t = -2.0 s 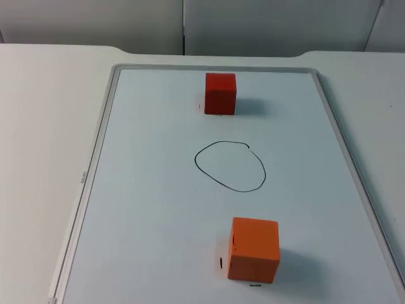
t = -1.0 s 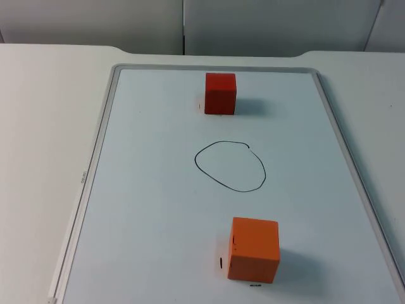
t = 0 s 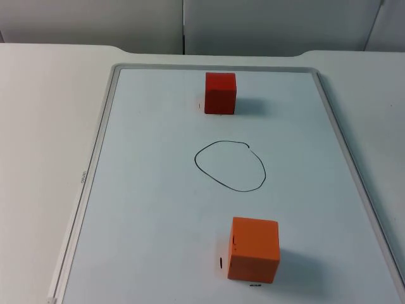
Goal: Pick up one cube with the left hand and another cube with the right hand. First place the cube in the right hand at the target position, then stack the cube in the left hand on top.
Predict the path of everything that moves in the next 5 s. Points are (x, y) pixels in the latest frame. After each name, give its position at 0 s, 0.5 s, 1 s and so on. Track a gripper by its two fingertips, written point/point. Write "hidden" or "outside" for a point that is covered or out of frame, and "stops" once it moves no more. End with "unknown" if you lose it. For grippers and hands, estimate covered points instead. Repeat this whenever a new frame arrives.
red cube: (220, 94) (220, 94) (220, 94) (220, 94) (222, 95) (221, 68) hidden hidden (30, 81) (5, 85) hidden
robot's left gripper: outside (204, 66)/(254, 71) (205, 79)/(254, 84) (205, 85)/(253, 89) (215, 90)/(241, 93) (213, 48)/(241, 52) outside outside (45, 13)/(89, 27) outside outside

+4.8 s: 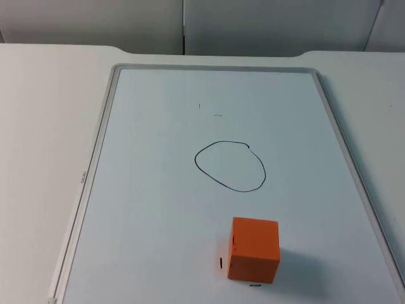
orange cube: (254, 250) (254, 250) (254, 250) (254, 250) (254, 250) (254, 250) (262, 237) (270, 224) hidden hidden hidden
robot's right gripper: outside outside (277, 128)/(305, 72) (248, 249)/(266, 183) (242, 281)/(257, 218) (238, 285)/(251, 231) (245, 274)/(252, 240) (265, 220)/(275, 184) (359, 24)/outside outside outside

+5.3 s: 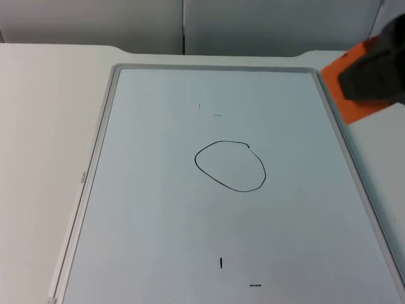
orange cube: (366, 78) (273, 74) (262, 109) (239, 138) (236, 150) (235, 157) stops
robot's right gripper: (347, 83)/(385, 64) (245, 80)/(278, 60) (241, 115)/(270, 100) (220, 155)/(246, 142) (218, 157)/(243, 144) (217, 165)/(242, 152) (217, 165)/(242, 152) (213, 168)/(249, 149) (213, 69)/(255, 51) outside outside

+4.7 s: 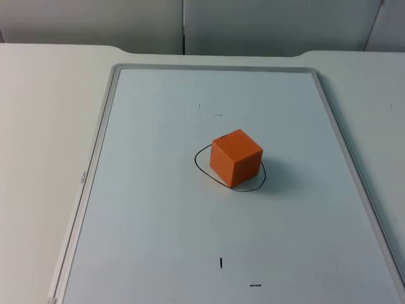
red cube: hidden (1, 86) (106, 36) (212, 60) (234, 91) (237, 117) (238, 127) (238, 130) stops
robot's left gripper: outside outside outside/(142, 10) (219, 55)/(249, 68) (233, 100)/(260, 114) (235, 117)/(259, 133) (236, 121)/(259, 136) (237, 125)/(260, 140) (236, 126)/(261, 142) (240, 86)/(273, 106) outside

